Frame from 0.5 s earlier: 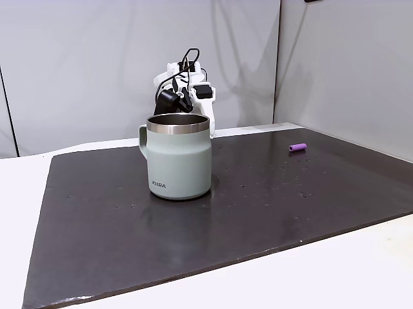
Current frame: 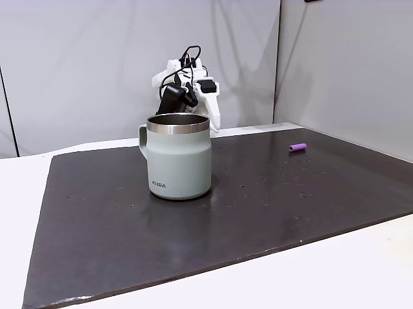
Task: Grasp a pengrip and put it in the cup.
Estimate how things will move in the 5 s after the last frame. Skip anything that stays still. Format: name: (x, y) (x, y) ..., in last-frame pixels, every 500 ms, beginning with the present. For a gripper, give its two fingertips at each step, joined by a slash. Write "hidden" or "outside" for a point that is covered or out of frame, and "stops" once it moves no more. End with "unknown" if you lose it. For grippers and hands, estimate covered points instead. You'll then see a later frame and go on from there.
purple pen grip: (297, 147) (297, 147) (297, 147) (297, 147) (297, 147) (297, 147) (285, 134) (265, 112) (245, 90) (225, 79) (203, 75)
white robot gripper: (212, 135)/(216, 133) (241, 117)/(245, 115) (270, 100)/(274, 97) (290, 109)/(305, 109) (292, 130)/(306, 133) (291, 143)/(304, 148) (279, 133)/(291, 138) (262, 111)/(270, 115) (244, 89)/(250, 92) (224, 78)/(229, 80) (202, 74)/(208, 77)

